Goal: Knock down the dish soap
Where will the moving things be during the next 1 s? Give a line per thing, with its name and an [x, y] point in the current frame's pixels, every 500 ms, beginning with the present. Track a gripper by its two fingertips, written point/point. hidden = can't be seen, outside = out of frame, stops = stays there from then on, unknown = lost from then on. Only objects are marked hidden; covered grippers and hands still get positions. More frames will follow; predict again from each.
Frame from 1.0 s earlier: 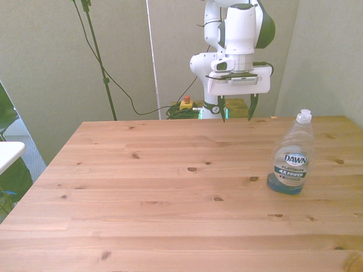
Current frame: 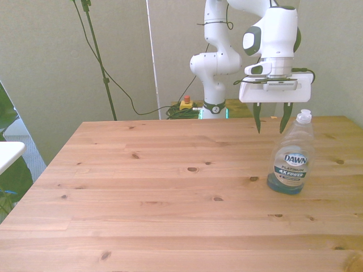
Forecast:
gripper: [258, 130]/[281, 130] [275, 137]/[288, 138] [289, 142]/[291, 142]

